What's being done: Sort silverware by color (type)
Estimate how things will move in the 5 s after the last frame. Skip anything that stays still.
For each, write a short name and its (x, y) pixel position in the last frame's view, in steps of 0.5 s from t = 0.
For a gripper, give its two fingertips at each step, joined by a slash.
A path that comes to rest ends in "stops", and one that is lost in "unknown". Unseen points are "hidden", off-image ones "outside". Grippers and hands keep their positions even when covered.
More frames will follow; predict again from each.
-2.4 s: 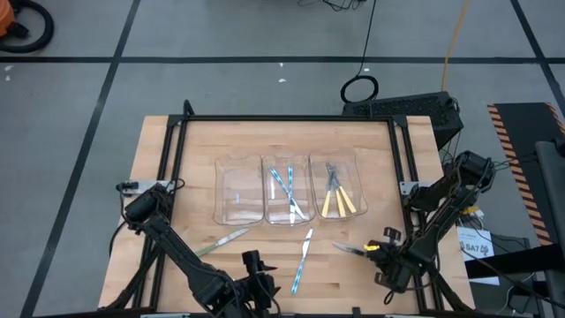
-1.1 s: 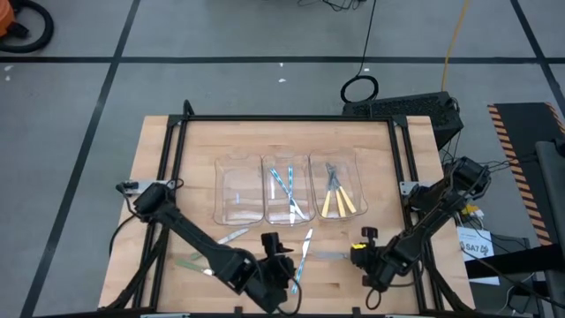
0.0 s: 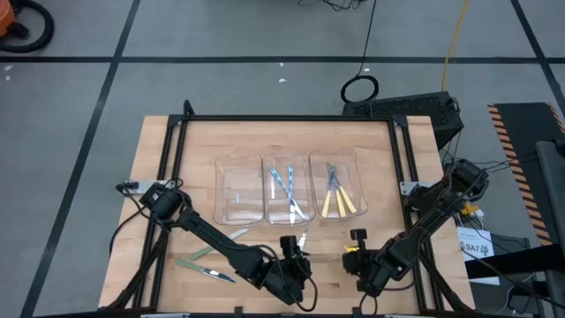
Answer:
robot's left gripper: (309, 254)/(311, 272) (310, 255)/(312, 272) (310, 257)/(313, 275) (313, 262)/(314, 280) (313, 262)/(313, 280) (313, 261)/(314, 278) (313, 260)/(314, 278) (316, 262)/(317, 279) (318, 258)/(318, 270) (317, 255)/(317, 262) (316, 258)/(316, 258)
robot's right gripper: (343, 259)/(343, 258) (345, 260)/(345, 259) (354, 279)/(354, 269) (361, 280)/(361, 266) (359, 273)/(359, 260) (361, 268)/(362, 263) stops

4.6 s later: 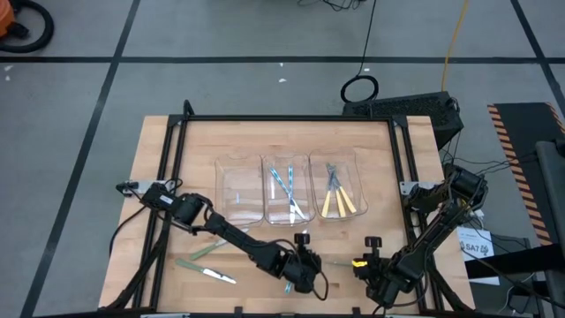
green-handled knife: (339, 263) (338, 263) (325, 262) (298, 244) (290, 211) (270, 197) (253, 193) (245, 188) (243, 185) stops
robot's left gripper: (317, 257)/(317, 260) (316, 259)/(316, 260) (307, 262)/(307, 262) (290, 249)/(290, 249) (272, 218)/(272, 218) (257, 208)/(257, 208) (234, 205)/(234, 205) (237, 205)/(237, 205) (237, 198)/(237, 198) stops

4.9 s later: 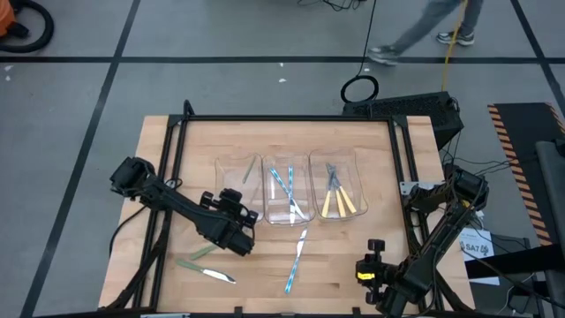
green-handled knife: (243, 184) (244, 183) (244, 189) (245, 195) (245, 200) stops
blue patterned knife: (297, 261) (297, 261) (297, 261) (297, 261) (297, 261) (297, 261) (297, 261) (297, 261) (297, 260) (300, 265) (303, 271)
robot's left gripper: (237, 195)/(237, 195) (237, 193)/(238, 193) (236, 197)/(237, 198) (235, 197)/(239, 200) (245, 245)/(247, 249) (255, 262)/(256, 266) stops
robot's right gripper: (357, 268)/(357, 262) (357, 268)/(357, 262) (356, 268)/(357, 262) (356, 268)/(357, 262) (353, 269)/(354, 262) (332, 278)/(332, 271) (294, 276)/(292, 266) (294, 274)/(290, 265) (294, 272)/(290, 266) (294, 270)/(293, 269) (296, 278)/(295, 277)

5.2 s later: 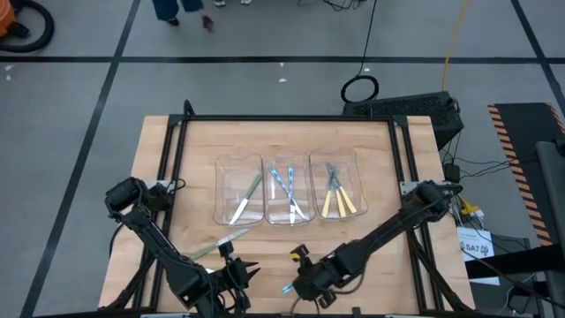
blue patterned knife: (305, 274) (306, 287) (305, 279) (290, 236) (282, 241) (285, 255) (288, 222) (284, 189) (283, 181) (284, 183) (288, 192)
robot's left gripper: (259, 263)/(260, 268) (260, 265)/(261, 270) (264, 270)/(265, 274) (264, 269)/(266, 274) (263, 272)/(264, 277) (266, 266)/(267, 271) (272, 255)/(273, 259) (275, 247)/(276, 252) stops
robot's right gripper: (298, 282)/(298, 281) (305, 295)/(304, 294) (300, 291)/(300, 289) (281, 232)/(281, 230) (265, 241)/(266, 239) (277, 262)/(277, 260) (285, 215)/(285, 213) (276, 178)/(277, 177) (279, 172)/(280, 171) (278, 175)/(280, 173) (279, 178)/(283, 174)

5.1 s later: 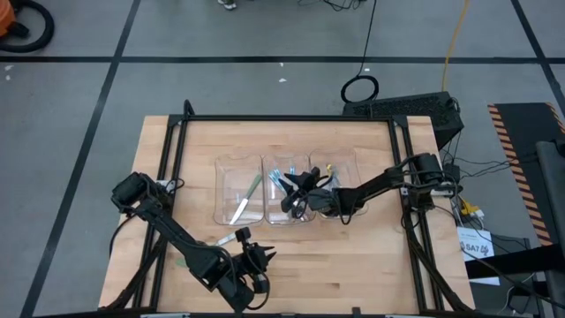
robot's left gripper: (275, 247)/(276, 251) (271, 251)/(273, 255) (241, 273)/(242, 277) (214, 288)/(215, 292) (204, 274)/(204, 285) (196, 277)/(196, 287) (201, 270)/(200, 280) (205, 269)/(204, 278) (205, 271)/(205, 278) (205, 274)/(205, 278) (205, 265)/(205, 272)
robot's right gripper: (278, 178)/(283, 174) (286, 210)/(290, 200) (318, 287)/(317, 276) (315, 303)/(314, 291) (310, 296)/(309, 284) (307, 292)/(306, 281) (307, 291)/(307, 280) (307, 291)/(307, 280) (308, 295)/(307, 284) stops

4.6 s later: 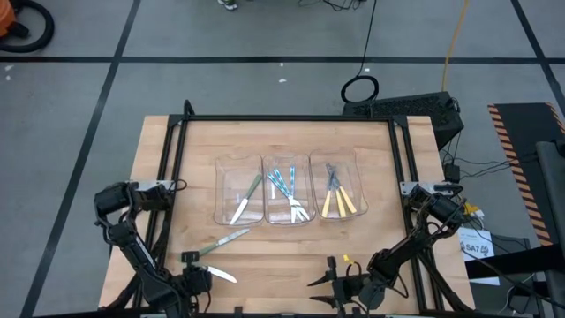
green-handled knife: (207, 269) (206, 263) (206, 265) (209, 266) (222, 267) (245, 266) (251, 265) (249, 263) (247, 261) (253, 259) (267, 257)
robot's left gripper: (206, 275)/(206, 278) (206, 266)/(206, 274) (200, 259)/(199, 268) (203, 263)/(202, 268) (218, 266)/(218, 268) (240, 264)/(240, 266) (245, 262)/(245, 265) (246, 262)/(246, 264) (236, 251)/(235, 260) (234, 254)/(233, 258) (232, 255)/(232, 257)
robot's right gripper: (309, 298)/(307, 287) (309, 299)/(308, 288) (310, 299)/(308, 288) (310, 299)/(308, 288) (305, 293)/(304, 282) (280, 281)/(280, 271) (272, 267)/(272, 258) (272, 258)/(272, 257) (272, 257)/(272, 257) (271, 257)/(271, 257) (283, 262)/(284, 255)

